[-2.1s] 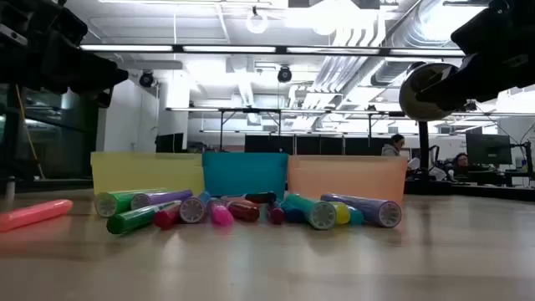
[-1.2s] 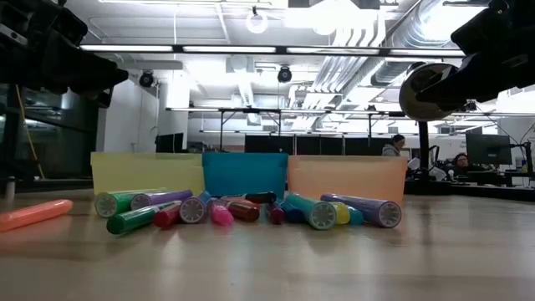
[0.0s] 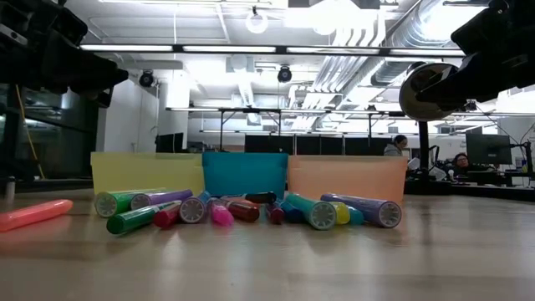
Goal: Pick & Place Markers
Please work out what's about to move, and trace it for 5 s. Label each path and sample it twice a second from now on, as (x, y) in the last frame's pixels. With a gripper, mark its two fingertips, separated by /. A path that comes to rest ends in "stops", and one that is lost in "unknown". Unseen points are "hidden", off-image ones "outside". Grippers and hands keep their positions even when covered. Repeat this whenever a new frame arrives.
robot's right gripper: (419, 98)/(415, 100) (418, 96)/(415, 100) (407, 81)/(406, 86) (394, 60)/(394, 65) (352, 57)/(352, 58) (359, 68)/(359, 68) (401, 134)/(401, 134) (366, 140)/(366, 140) (369, 176)/(373, 178) (338, 178)/(354, 179) (341, 198)/(359, 198)

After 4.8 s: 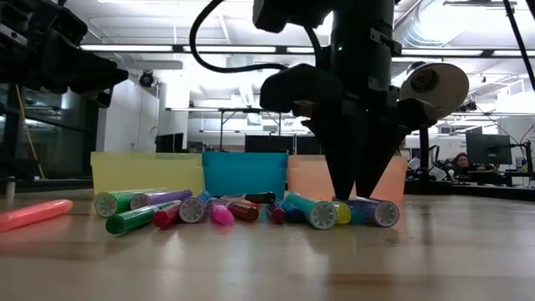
thick purple marker: (365, 208) (387, 208) (390, 208) (391, 191) (392, 173) (383, 150) (358, 133) (341, 140) hidden hidden hidden
robot's right gripper: (341, 198)/(358, 198) (359, 213)/(377, 211) (388, 227)/(407, 225) (412, 231)/(420, 229) (400, 215)/(406, 214) (385, 146)/(387, 146) (360, 142)/(359, 142) (338, 147)/(338, 146) (347, 166)/(346, 165) (346, 169)/(344, 167) (351, 165)/(352, 163)

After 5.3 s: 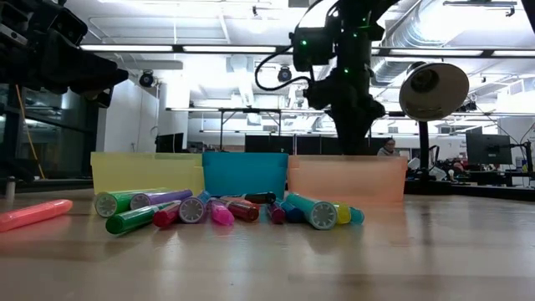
slim turquoise marker: (341, 212) (341, 212) (341, 212) (341, 212) (340, 211) (338, 211) (340, 210) (344, 210) (371, 210) (360, 191) (348, 173)
robot's right gripper: (345, 154)/(351, 156) (347, 141)/(356, 147) (358, 142)/(369, 145) (351, 128)/(367, 134) (333, 179)/(351, 185) (327, 202)/(346, 207) (323, 214)/(343, 218) (345, 221)/(363, 222) (370, 223)/(374, 223) (369, 219)/(372, 219) (350, 182)/(352, 183)

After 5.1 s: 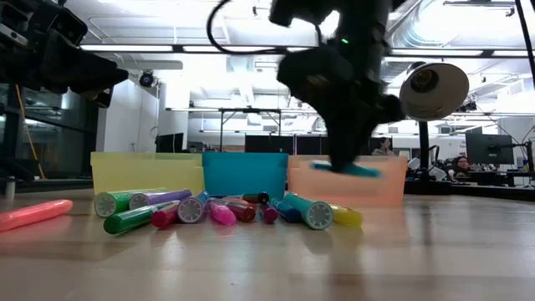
slim turquoise marker: (346, 169) (273, 120) (253, 123) (251, 142) (250, 147) (250, 150) hidden hidden hidden hidden hidden
robot's right gripper: (331, 169)/(334, 170) (256, 110)/(257, 111) (243, 111)/(244, 112) (250, 151)/(251, 151) (247, 153)/(248, 153) (245, 151)/(248, 153) (240, 145)/(242, 149) (235, 102)/(238, 110) (257, 100)/(263, 113) (289, 114)/(299, 126) (309, 137)/(319, 147)

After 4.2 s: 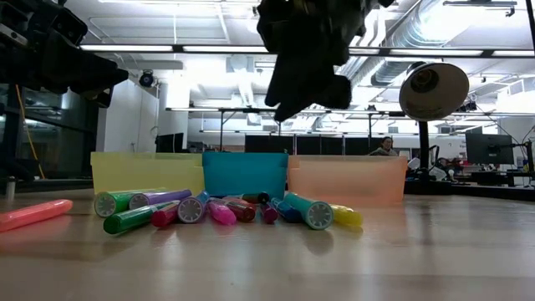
yellow marker: (337, 213) (337, 213) (337, 213) (337, 213) (337, 213) (337, 213) (337, 213) (342, 213) (348, 213) (357, 212) (359, 196)
robot's right gripper: (266, 103)/(274, 116) (306, 122)/(317, 133) (308, 133)/(318, 147) (311, 163)/(327, 176) (312, 164)/(328, 166) (325, 180)/(344, 181) (319, 194)/(339, 194) (320, 214)/(341, 213) (339, 231)/(358, 229) (346, 230)/(349, 229) (348, 198)/(350, 198)

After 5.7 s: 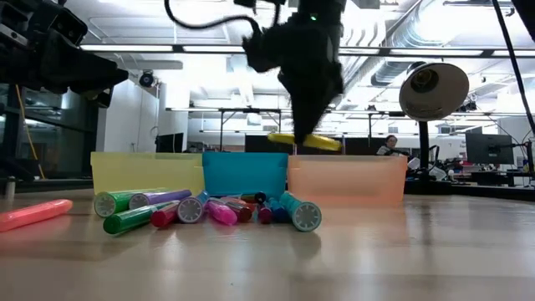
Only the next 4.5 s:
yellow marker: (304, 141) (268, 128) (250, 142) (245, 156) hidden hidden hidden hidden hidden hidden
robot's right gripper: (297, 142)/(298, 143) (263, 134)/(263, 134) (242, 152)/(243, 151) (242, 158)/(243, 155) (239, 142)/(241, 138) (270, 122)/(274, 119) (310, 118)/(316, 116) (326, 119)/(331, 117) (329, 155)/(328, 157) (303, 166)/(314, 168)

